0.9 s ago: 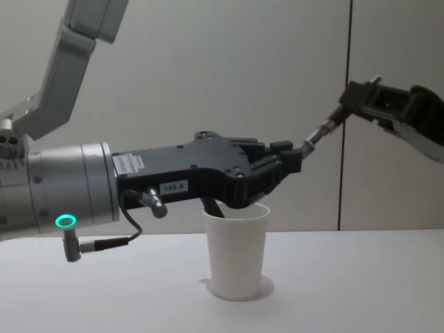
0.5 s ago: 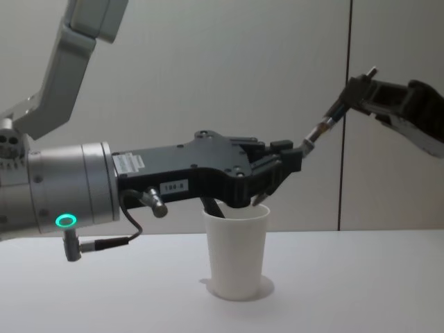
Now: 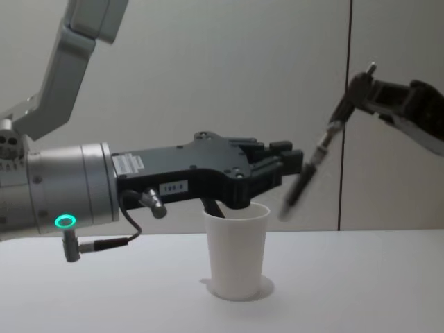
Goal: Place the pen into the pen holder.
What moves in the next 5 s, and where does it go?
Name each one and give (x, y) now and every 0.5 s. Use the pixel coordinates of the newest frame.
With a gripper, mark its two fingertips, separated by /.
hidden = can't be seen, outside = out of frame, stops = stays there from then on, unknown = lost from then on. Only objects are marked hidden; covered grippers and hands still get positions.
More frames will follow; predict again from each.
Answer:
black and silver pen: (327, 142) (332, 146) (346, 137) (360, 127) (362, 113) (347, 104) (317, 106) (287, 117) (265, 142) (256, 202) (253, 227)
left gripper: (301, 161)/(291, 151) (316, 169)/(285, 144) (319, 172)/(281, 142) (321, 176)/(278, 140) stops
right gripper: (352, 87)/(352, 93) (351, 89)/(350, 95) (363, 81)/(361, 86) (375, 73)/(372, 77) (375, 62)/(372, 66) (357, 57)/(355, 61) (325, 63)/(325, 66) (293, 77)/(294, 79) (268, 95)/(272, 97) (251, 111)/(265, 112) (239, 119)/(264, 121)

